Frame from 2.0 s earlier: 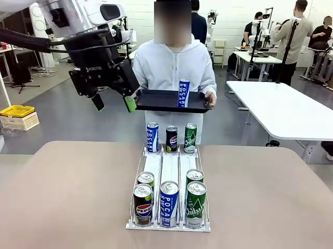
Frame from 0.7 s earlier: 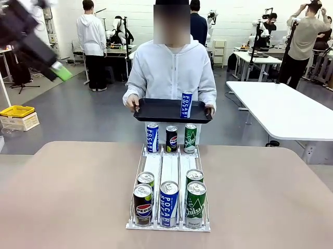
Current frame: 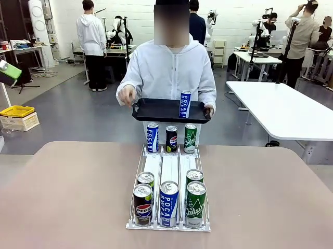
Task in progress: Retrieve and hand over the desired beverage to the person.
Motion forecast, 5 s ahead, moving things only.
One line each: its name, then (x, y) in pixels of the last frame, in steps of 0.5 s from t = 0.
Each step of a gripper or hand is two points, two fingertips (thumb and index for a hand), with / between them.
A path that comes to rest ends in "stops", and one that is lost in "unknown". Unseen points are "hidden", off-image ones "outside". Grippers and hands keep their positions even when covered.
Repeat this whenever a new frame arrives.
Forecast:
black Pepsi can: (172, 139) (172, 139) (172, 139) (172, 130) (171, 110) (170, 98) (169, 99) (170, 131) (171, 139) stops
hand on the left: (134, 99)/(130, 106) (170, 107)/(160, 113) (174, 120)/(164, 124) (177, 118)/(167, 123) (177, 97)/(166, 102) (175, 84)/(164, 88) (174, 82)/(163, 88) (175, 118)/(165, 123) (175, 127)/(166, 132) (138, 111)/(135, 119) (131, 107)/(129, 115)
robot's left gripper: (19, 77)/(15, 84) (15, 79)/(12, 86) (16, 79)/(13, 86) (16, 79)/(13, 86) (16, 79)/(13, 86) (16, 79)/(13, 86) (16, 79)/(13, 86) (16, 79)/(13, 86) (16, 79)/(13, 86) (16, 79)/(13, 86) (25, 85)/(20, 90)

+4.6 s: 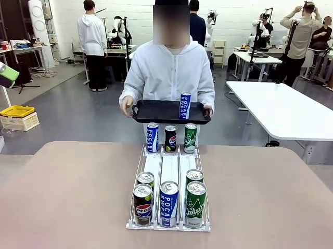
hand on the left: (130, 107)/(129, 116) (131, 107)/(130, 115) (133, 107)/(130, 113) (135, 104)/(132, 110) (137, 101)/(133, 108) (138, 100)/(134, 107) (138, 100)/(134, 106) (139, 99)/(135, 106) (139, 99)/(135, 106) outside outside
hand on the right: (204, 107)/(208, 115) (202, 107)/(206, 114) (201, 106)/(205, 113) (204, 104)/(208, 112) (207, 103)/(211, 111) (208, 102)/(212, 111) stops
robot's left gripper: (16, 79)/(13, 86) (37, 93)/(31, 96) (96, 132)/(71, 124) (108, 161)/(75, 153) (127, 159)/(95, 156) (126, 158)/(94, 155) (130, 161)/(98, 158) (141, 181)/(109, 178) (150, 188)/(120, 185) (154, 193)/(123, 190) (154, 196)/(123, 193)

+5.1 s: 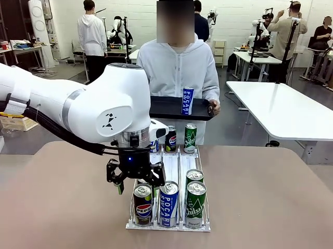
black serving tray: (174, 108) (174, 108) (175, 109) (175, 109) (175, 109) (175, 108) (174, 107) (174, 104) (174, 103) (174, 114) (173, 126)
blue Pocari Sweat can: (187, 101) (188, 101) (188, 101) (188, 102) (188, 102) (188, 101) (188, 100) (187, 96) (188, 94) (191, 105) (192, 117)
black Pepsi can: (143, 205) (143, 205) (143, 205) (143, 205) (142, 205) (141, 204) (139, 193) (132, 148) (139, 118) (142, 120) (144, 121)
black Pepsi can: (146, 192) (146, 192) (146, 192) (146, 192) (146, 192) (146, 192) (146, 195) (144, 205) stops
hand on the left: outside outside outside outside outside outside outside outside (135, 93)/(131, 99) (129, 107)/(129, 113) (128, 114)/(124, 125)
hand on the right: (210, 102)/(213, 112) (210, 103)/(214, 112) (210, 103)/(214, 112) (210, 103)/(214, 112) (210, 103)/(214, 112) (210, 102)/(214, 112) (211, 101)/(214, 110) (211, 98)/(215, 106) (210, 94)/(217, 105) (214, 106)/(221, 118) (216, 117)/(222, 129)
robot's left gripper: (154, 196)/(123, 192) (153, 194)/(124, 191) (152, 193)/(123, 191) (153, 194)/(123, 192) (144, 198)/(137, 198) (146, 198)/(136, 197) (150, 192)/(131, 190) (142, 135)/(119, 133) (151, 109)/(129, 107) (153, 110)/(132, 109) (153, 111)/(133, 110)

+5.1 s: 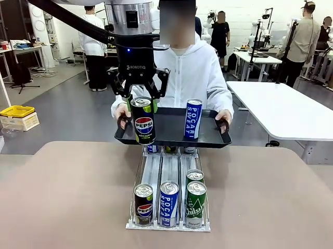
black serving tray: (173, 128) (170, 130) (170, 131) (170, 132) (170, 132) (170, 132) (170, 133) (170, 133) (170, 133) (171, 126) (179, 106)
blue Pocari Sweat can: (193, 119) (190, 122) (190, 123) (190, 124) (190, 125) (191, 125) (191, 125) (191, 125) (190, 125) (191, 119) (198, 99)
black Pepsi can: (144, 121) (144, 121) (144, 116) (145, 110) (146, 104) (146, 111) (147, 118) (147, 125) (147, 126) (149, 119) (160, 100)
hand on the left: (129, 115)/(123, 128) (125, 117)/(120, 130) (124, 118)/(119, 131) (122, 119)/(119, 131) (121, 120)/(119, 131) (121, 120)/(119, 131) (121, 120)/(120, 131) (121, 120)/(120, 131) (121, 120)/(120, 131) (123, 111)/(122, 122) (130, 97)/(129, 106)
hand on the right: (216, 119)/(223, 131) (215, 120)/(221, 133) (215, 121)/(221, 135) (216, 122)/(222, 136) (217, 123)/(223, 137) (218, 123)/(224, 137) (218, 124)/(224, 138) (219, 125)/(224, 138) (217, 125)/(223, 138) (216, 118)/(222, 131) (218, 98)/(224, 109)
robot's left gripper: (153, 111)/(133, 110) (153, 111)/(133, 110) (153, 111)/(133, 110) (156, 104)/(138, 103) (153, 97)/(137, 97) (154, 108)/(138, 107) (156, 115)/(140, 114) (158, 116)/(137, 114) (160, 114)/(135, 111) (159, 108)/(133, 105) (134, 109)/(109, 104)

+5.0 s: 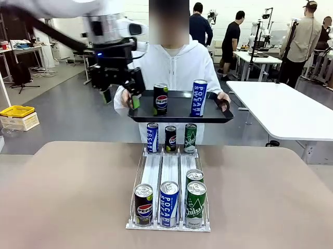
black serving tray: (179, 106) (202, 102) (229, 95) (240, 93) (255, 95) (272, 102) (278, 108) (284, 112) stops
blue Pocari Sweat can: (198, 99) (221, 91) (245, 84) (256, 81) (260, 85) (272, 91) (280, 97) (286, 101) stops
black Pepsi can: (160, 100) (191, 96) (231, 91) (253, 89) (267, 92) (284, 99) (292, 106) (298, 110) stops
hand on the left: (130, 97)/(129, 106) (158, 97)/(158, 105) (200, 96)/(201, 103) (232, 98)/(231, 103) (259, 103)/(256, 108) (283, 111)/(278, 115) (292, 119)/(288, 123) (298, 124)/(294, 127) stops
hand on the right: (218, 98)/(224, 109) (228, 93)/(234, 100) (222, 81)/(229, 84) (242, 81)/(240, 84) (243, 86)/(240, 88) (252, 92)/(249, 95) (261, 96)/(257, 99) (267, 99)/(263, 102) stops
robot's left gripper: (134, 109)/(109, 104) (111, 120)/(87, 115) (111, 120)/(87, 115) (111, 119)/(87, 115) (65, 90)/(56, 94) (21, 84)/(16, 89) (16, 83)/(12, 87) (20, 78)/(17, 82) stops

